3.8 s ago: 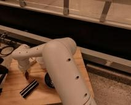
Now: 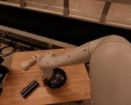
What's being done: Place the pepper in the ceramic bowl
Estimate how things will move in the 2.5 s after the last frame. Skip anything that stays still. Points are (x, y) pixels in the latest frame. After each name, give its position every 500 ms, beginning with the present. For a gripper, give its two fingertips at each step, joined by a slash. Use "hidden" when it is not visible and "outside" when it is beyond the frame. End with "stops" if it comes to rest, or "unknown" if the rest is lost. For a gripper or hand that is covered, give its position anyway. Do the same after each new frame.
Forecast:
dark red pepper: (45, 82) (47, 83) (48, 81) (49, 80) (50, 80) (50, 81)
robot's right gripper: (45, 79)/(46, 78) (46, 80)/(48, 80) (44, 81)/(50, 79) (49, 76)/(50, 76) (44, 79)/(53, 77) (42, 79)/(55, 76)

